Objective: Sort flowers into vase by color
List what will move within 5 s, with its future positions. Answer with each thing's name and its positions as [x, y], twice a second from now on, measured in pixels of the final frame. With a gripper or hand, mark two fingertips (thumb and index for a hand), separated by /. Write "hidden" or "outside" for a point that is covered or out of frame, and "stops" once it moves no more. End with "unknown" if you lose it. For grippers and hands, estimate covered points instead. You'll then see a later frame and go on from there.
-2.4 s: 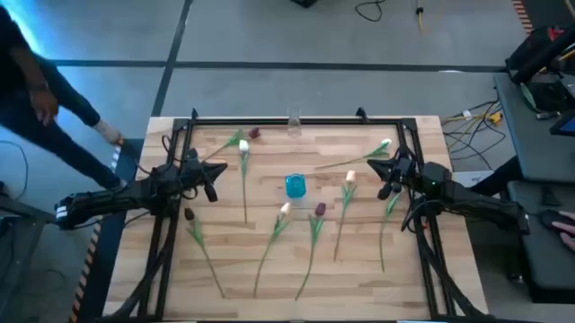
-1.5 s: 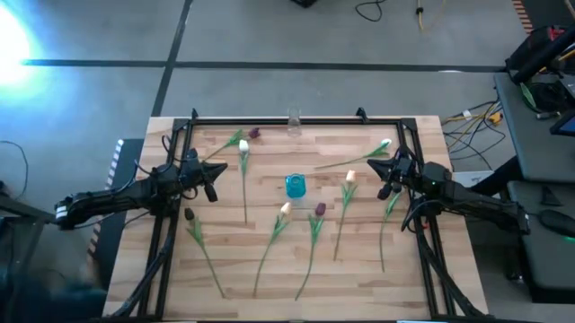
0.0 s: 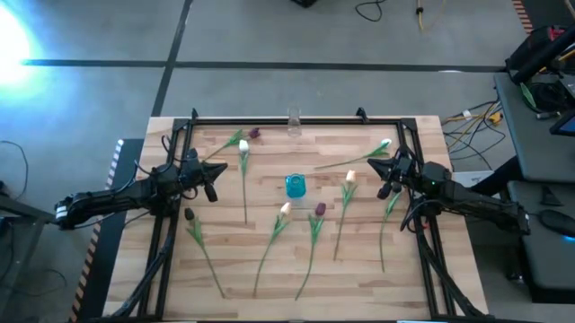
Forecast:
white tulip: [359, 156] [359, 156] [359, 156] [359, 156] [359, 156] [359, 156] [360, 150] [356, 146] [350, 147] stops
robot's right gripper: [367, 162]/[367, 162] [367, 160]/[367, 160] [368, 158]/[368, 158] [366, 151]/[366, 151] [364, 155]/[367, 155] [363, 156]/[369, 161] [367, 149]/[370, 153] [366, 133]/[366, 133] [355, 126]/[356, 126] [339, 127]/[344, 128] [338, 139]/[346, 143]

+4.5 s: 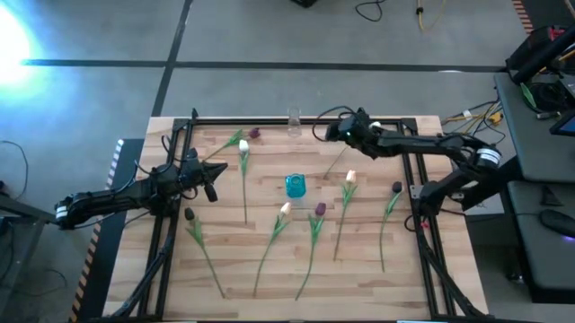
white tulip: [352, 145] [350, 144] [358, 142] [355, 147] [355, 147] [336, 142] [317, 136] [298, 131] [291, 137] [283, 152] [282, 154]
robot's right gripper: [339, 127]/[344, 128] [338, 139]/[346, 143] [351, 143]/[359, 146] [351, 147]/[357, 150] [356, 147]/[357, 147] [352, 132]/[352, 132] [322, 128]/[322, 128] [296, 140]/[296, 140] [289, 147]/[289, 147] [282, 159]/[282, 159] [286, 161]/[287, 160]

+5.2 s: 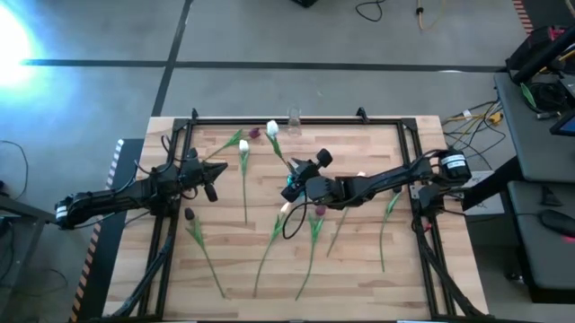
purple tulip: [226, 146] [226, 146] [226, 146] [226, 146] [226, 146] [226, 146] [226, 146] [226, 146] [229, 129] [233, 111] [241, 93]
robot's left gripper: [227, 165]/[227, 165] [227, 165]/[227, 165] [227, 165]/[227, 165] [227, 164]/[227, 164] [225, 156]/[225, 156] [230, 143]/[230, 143] [232, 138]/[232, 138] [231, 142]/[234, 146] [228, 142]/[229, 144] [231, 119]/[231, 120] [250, 86]/[250, 86]
robot's right gripper: [289, 161]/[291, 159] [294, 167]/[298, 161] [306, 171]/[306, 171] [315, 156]/[315, 156] [317, 154]/[317, 154] [316, 156]/[316, 156] [316, 160]/[316, 160] [317, 162]/[317, 162] [317, 162]/[317, 162] [318, 159]/[318, 159] [321, 153]/[321, 153]

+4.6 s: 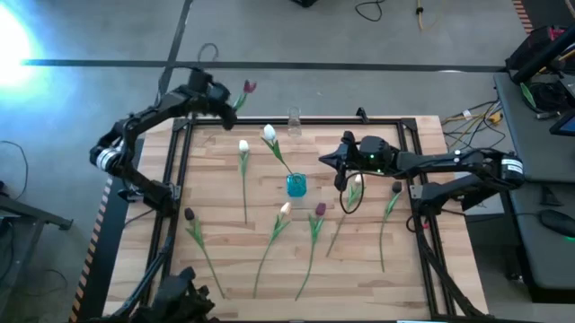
purple tulip: [234, 108] [242, 89] [251, 71] [266, 63] [284, 68] [289, 76] [291, 87] [292, 93] stops
hand on the left: outside outside outside [255, 291]/[263, 277] [273, 285]/[282, 272] [275, 282]/[285, 270] [272, 281]/[281, 270] [268, 278]/[276, 266] [257, 288]/[265, 273] [241, 301]/[248, 285] outside
robot's left gripper: [237, 110]/[237, 110] [251, 82]/[251, 82] [257, 69]/[257, 69] [274, 66]/[274, 66] [286, 68]/[286, 68] [291, 75]/[291, 75] [291, 83]/[291, 83] [292, 86]/[292, 90] [287, 92]/[287, 98] [262, 111]/[264, 117] [247, 138]/[249, 143]
robot's right gripper: [319, 158]/[319, 158] [321, 152]/[321, 152] [313, 143]/[314, 143] [313, 140]/[313, 140] [313, 140]/[313, 140] [313, 140]/[313, 140] [313, 140]/[313, 140] [314, 141]/[314, 141] [314, 141]/[314, 140] [326, 145]/[326, 145] [362, 173]/[362, 173]

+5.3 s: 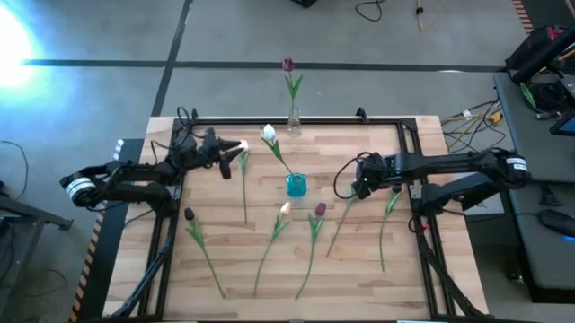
black tulip: [387, 221] [387, 221] [387, 221] [387, 221] [387, 221] [379, 208] [364, 180] [343, 154] [327, 133] [316, 117] [305, 104]
robot's right gripper: [369, 181]/[372, 180] [370, 188]/[378, 185] [375, 212]/[383, 210] [384, 215]/[392, 216] [385, 214]/[391, 215] [380, 210]/[381, 210] [357, 180]/[358, 180] [335, 150]/[335, 150] [318, 125]/[318, 125] [306, 97]/[306, 97] [292, 81]/[292, 81]

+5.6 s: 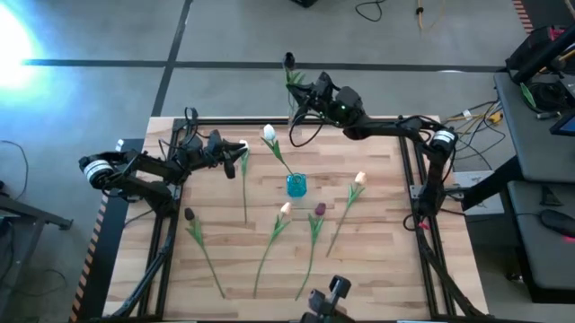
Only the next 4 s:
purple tulip: [293, 93] [294, 93] [295, 93] [301, 94] [307, 97] stops
black tulip: [291, 89] [290, 96] [290, 100] [284, 104] [278, 106] stops
hand on the right: [314, 305]/[321, 295] [319, 301]/[327, 292] [322, 301]/[333, 291] outside outside outside outside outside outside
robot's left gripper: [246, 146]/[248, 149] [246, 146]/[248, 149] [247, 144]/[248, 147] [248, 146]/[249, 149] [252, 157]/[253, 161] [247, 175]/[249, 179] [223, 213]/[226, 215] [200, 235]/[205, 236] [196, 238]/[202, 238]
robot's right gripper: [288, 84]/[289, 84] [288, 91]/[289, 91] [290, 95]/[293, 90] [296, 97]/[300, 91] [311, 109]/[312, 108] [330, 126]/[330, 126] [337, 130]/[337, 130] stops

